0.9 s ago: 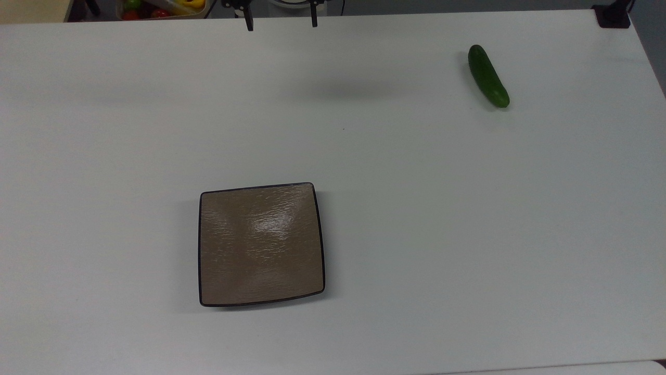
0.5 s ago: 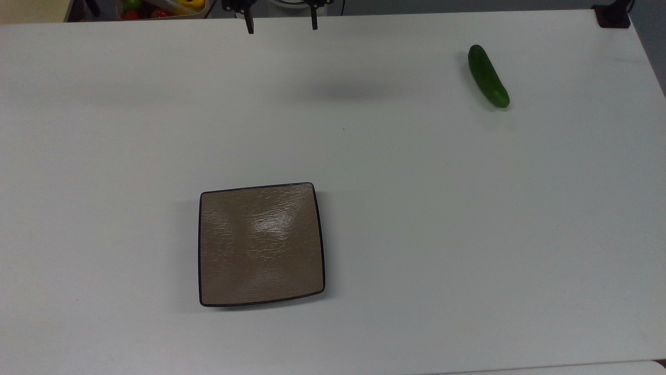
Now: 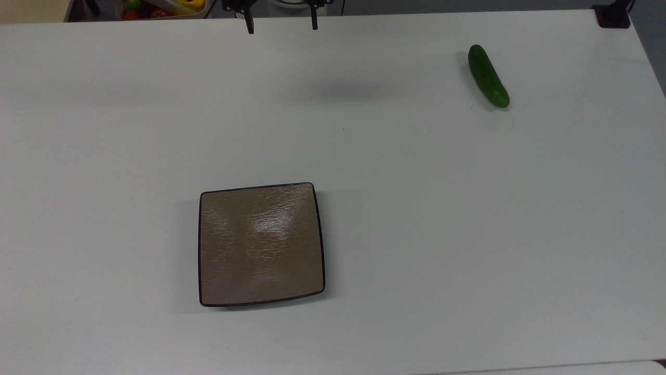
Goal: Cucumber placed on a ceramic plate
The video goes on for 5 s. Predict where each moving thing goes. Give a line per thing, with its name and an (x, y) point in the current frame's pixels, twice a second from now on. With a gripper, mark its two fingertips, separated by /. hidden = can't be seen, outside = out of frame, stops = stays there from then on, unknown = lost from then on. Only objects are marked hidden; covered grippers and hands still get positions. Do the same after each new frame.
green cucumber: (488, 77) (488, 77) (488, 77) (488, 77) (488, 77) (488, 77) (488, 77) (488, 77) (490, 73) (485, 54) (442, 26)
black two-finger gripper: (251, 32)/(315, 28) (277, 30)/(340, 22) (348, 21)/(406, 7) (416, 15)/(467, 1) (457, 25)/(504, 14) (465, 62)/(509, 52) (470, 78)/(512, 69) (473, 81)/(506, 72) (476, 79)/(498, 69) (470, 59)/(494, 50) (428, 30)/(455, 23)

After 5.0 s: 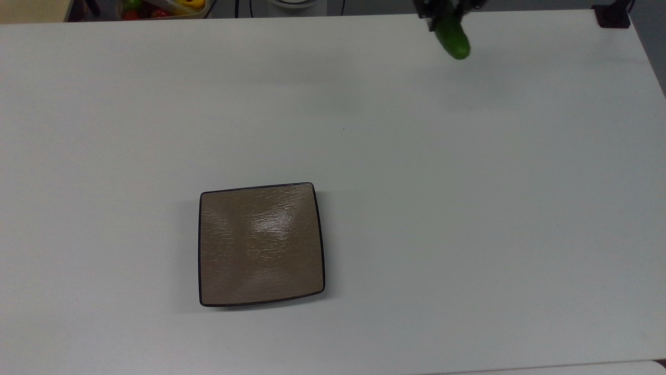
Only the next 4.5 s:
green cucumber: (445, 26) (373, 31) (325, 73) (282, 158) (261, 214) (261, 241) (253, 258) (263, 256) (255, 257) (261, 256)
black two-finger gripper: (432, 30)/(459, 23) (357, 33)/(385, 28) (310, 76)/(340, 73) (269, 165)/(299, 163) (248, 219)/(277, 218) (243, 239)/(276, 238) (218, 233)/(276, 234) (198, 155)/(264, 156) (197, 41)/(263, 43) outside

